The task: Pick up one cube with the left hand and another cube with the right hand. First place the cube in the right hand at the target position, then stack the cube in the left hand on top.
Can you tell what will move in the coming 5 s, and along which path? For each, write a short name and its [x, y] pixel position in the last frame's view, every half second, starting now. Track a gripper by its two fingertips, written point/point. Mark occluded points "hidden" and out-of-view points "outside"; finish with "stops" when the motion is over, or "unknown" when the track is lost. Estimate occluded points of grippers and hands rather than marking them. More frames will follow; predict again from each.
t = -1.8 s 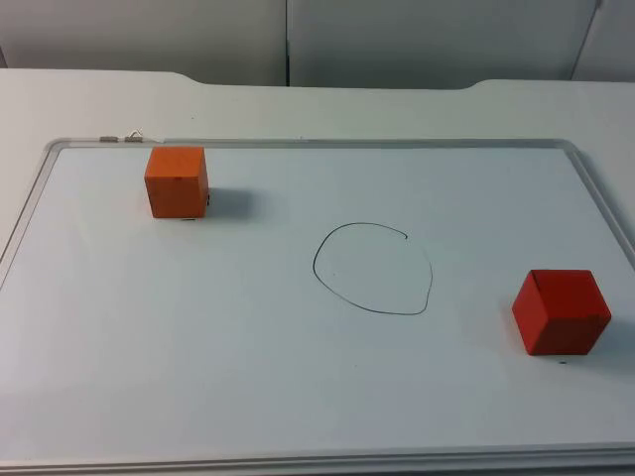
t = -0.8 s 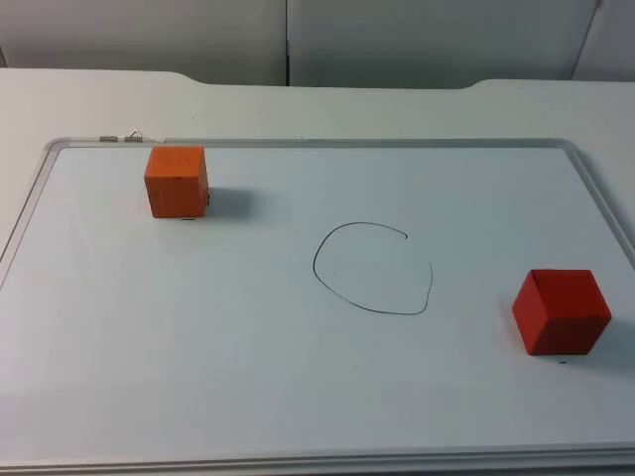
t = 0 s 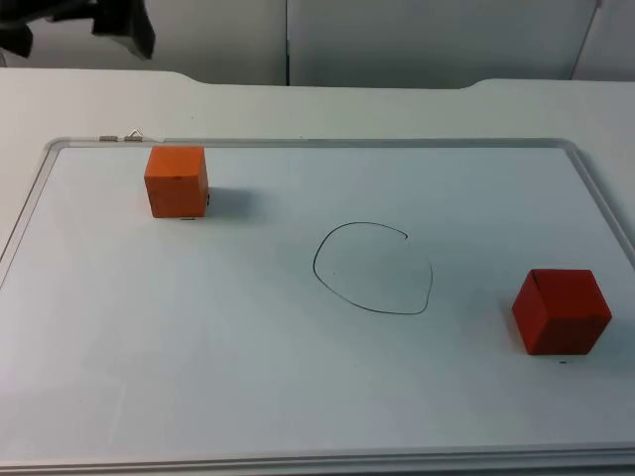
robot's left gripper: [40, 44]/[136, 47] [124, 123]/[207, 125] [130, 186]/[209, 188] [163, 188]/[212, 190] [142, 35]/[191, 36] outside stops

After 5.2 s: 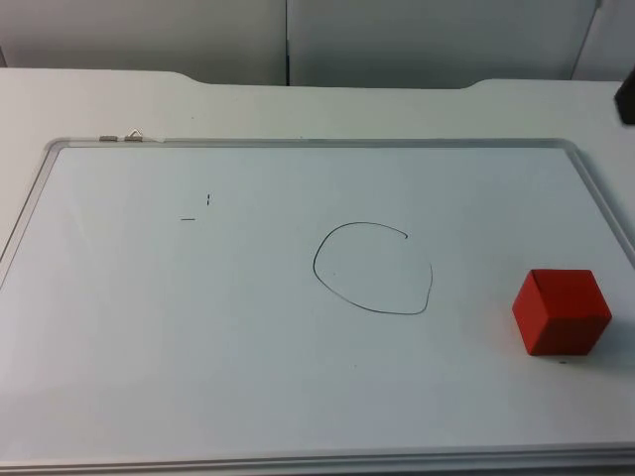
red cube: [562, 311] [562, 311] [570, 282] [583, 234] [596, 185] hidden hidden hidden hidden [503, 175] [417, 214]
robot's right gripper: outside [545, 220]/outside [543, 226]/outside [512, 294]/[601, 294] [532, 256]/[586, 258] outside outside outside outside [422, 163]/[470, 151] [377, 207]/[422, 196]

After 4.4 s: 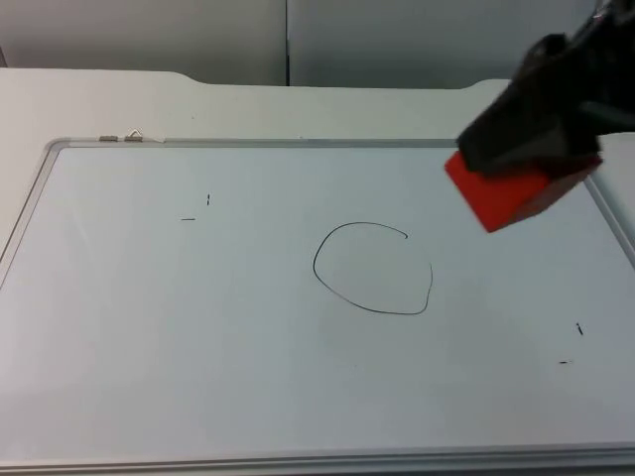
red cube: [520, 167] [434, 206] [404, 236] [397, 246] [394, 248] stops
robot's right gripper: [466, 157]/[512, 144] [380, 194]/[427, 184] [365, 237]/[409, 227] [359, 245]/[402, 236] [357, 249]/[399, 239] [343, 259]/[413, 243] [346, 105]/[431, 95] outside stops

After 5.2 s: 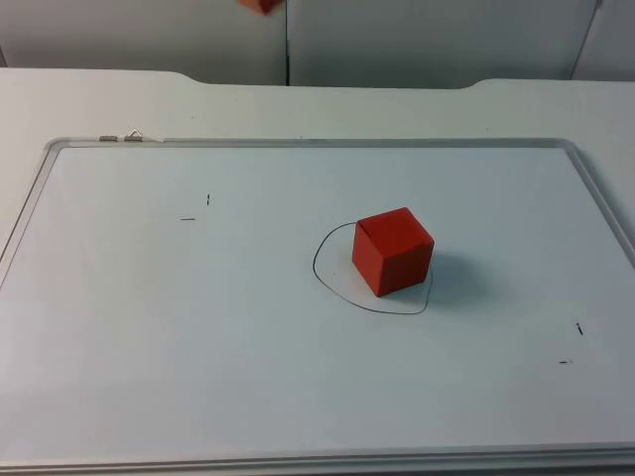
orange cube: [262, 0] [395, 134] [388, 179] [389, 191] [393, 201] [397, 205] stops
robot's left gripper: outside [391, 131]/[433, 151] [386, 179]/[424, 199] [385, 200]/[422, 222] [384, 200]/[421, 222] [388, 198]/[442, 230] outside outside stops

